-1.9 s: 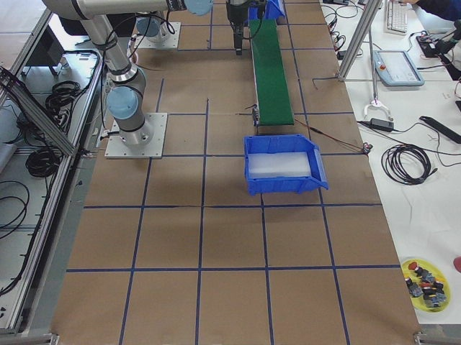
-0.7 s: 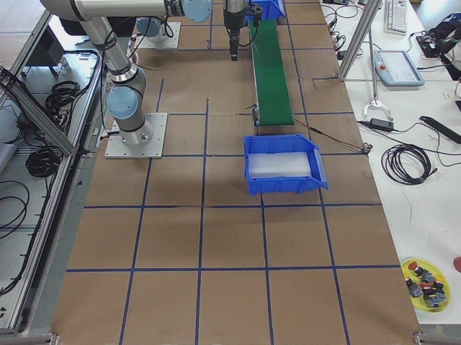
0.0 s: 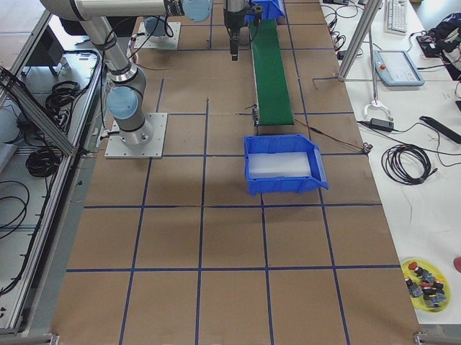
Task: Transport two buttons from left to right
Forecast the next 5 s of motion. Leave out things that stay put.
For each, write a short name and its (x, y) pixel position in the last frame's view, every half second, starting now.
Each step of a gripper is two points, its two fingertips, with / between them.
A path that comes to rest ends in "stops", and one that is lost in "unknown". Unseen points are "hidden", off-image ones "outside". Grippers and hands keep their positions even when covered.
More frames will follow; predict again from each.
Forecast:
robot's left gripper: outside outside outside outside outside outside/(244, 5) (242, 5)/(243, 12) (242, 7)/(243, 14) (242, 10)/(242, 14) (244, 2)/(244, 5) outside

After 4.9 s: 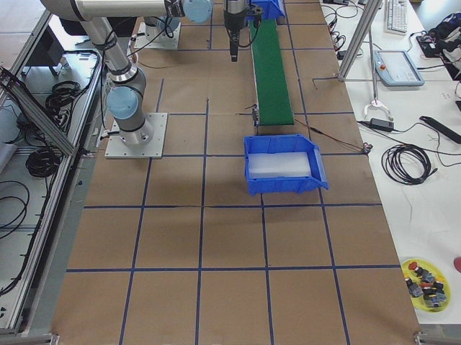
yellow-capped push button: hidden hidden hidden hidden (267, 26) (266, 30) (266, 34) (266, 36) (266, 38) (267, 41) (267, 44)
robot's left gripper: outside outside outside (268, 11)/(268, 15) (266, 26)/(266, 30) (264, 32)/(264, 36) (266, 27)/(266, 35) (271, 9)/(272, 18) outside/(265, 1) outside outside

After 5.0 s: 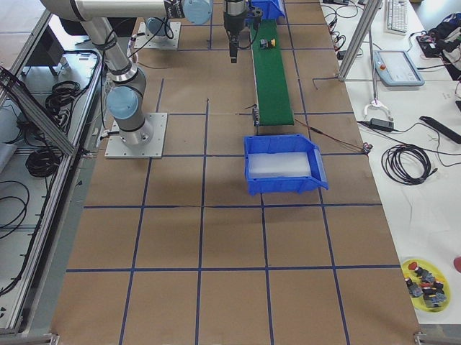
yellow-capped push button: (267, 44) (268, 46) (268, 49) (268, 52) (269, 55) (270, 57) (270, 60) (271, 63) (271, 65) (271, 68) (272, 71)
robot's left gripper: outside outside outside outside/(261, 1) (262, 2)/(262, 9) (262, 5)/(262, 13) (262, 8)/(262, 13) (264, 6)/(264, 9) outside outside outside

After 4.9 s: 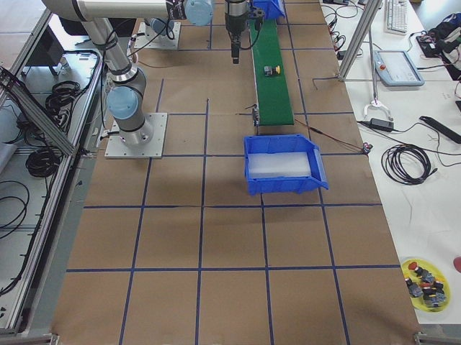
yellow-capped push button: (272, 70) (272, 74) (273, 77) (273, 80) (274, 83) (274, 87) (275, 89) (275, 91) (277, 90) (279, 98) (279, 124)
robot's left gripper: outside outside (267, 8)/(267, 11) (268, 19)/(269, 23) (269, 24)/(269, 27) (271, 21)/(271, 27) (271, 6)/(272, 15) outside/(261, 5) outside outside outside
robot's right gripper: (238, 49)/(237, 63) (253, 57)/(253, 71) (272, 67)/(271, 81) (278, 61)/(278, 78) (278, 71)/(278, 87) (282, 77)/(282, 92) (278, 81)/(278, 96) (275, 87)/(275, 97) (277, 90)/(277, 97) (280, 90)/(280, 97) (279, 125)/(280, 133)

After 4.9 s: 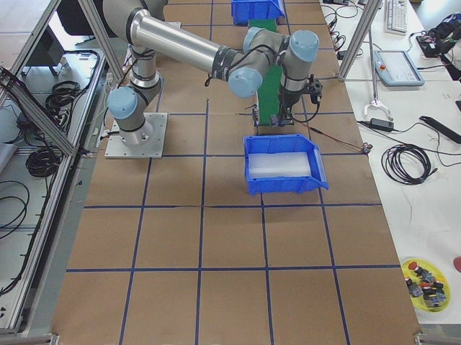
yellow-capped push button: (280, 120) (275, 139) (270, 157) (266, 164) (264, 166) stops
red-capped push button: hidden hidden (269, 44) (269, 46) (269, 49) (269, 50) hidden hidden hidden (272, 63) (272, 64)
robot's right gripper: (281, 116)/(281, 124) (270, 147)/(271, 156) (269, 160)/(269, 168) (266, 166)/(266, 174) (262, 166)/(263, 174) (265, 159)/(266, 175) (274, 152)/(276, 170) (283, 133)/(286, 152) (282, 102)/(281, 119) (275, 62)/(272, 77) (270, 51)/(268, 65)

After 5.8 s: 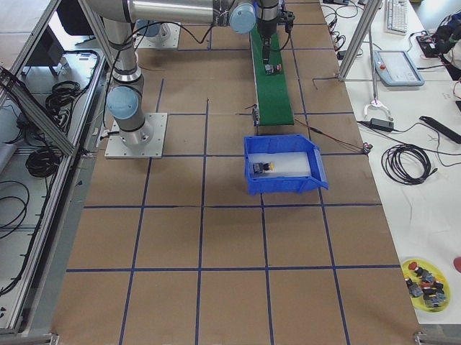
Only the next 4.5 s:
red-capped push button: (273, 69) (274, 72) (275, 76) (275, 79) (276, 82) (276, 85) (277, 88) (279, 90) (282, 92) (283, 93)
robot's right gripper: (267, 50)/(266, 64) (267, 52)/(266, 66) (270, 60)/(269, 73) (275, 70)/(274, 83) (282, 76)/(282, 89) (280, 78)/(280, 91) (276, 82)/(276, 96) (276, 87)/(276, 96) (278, 90)/(279, 96) (284, 100)/(284, 107)

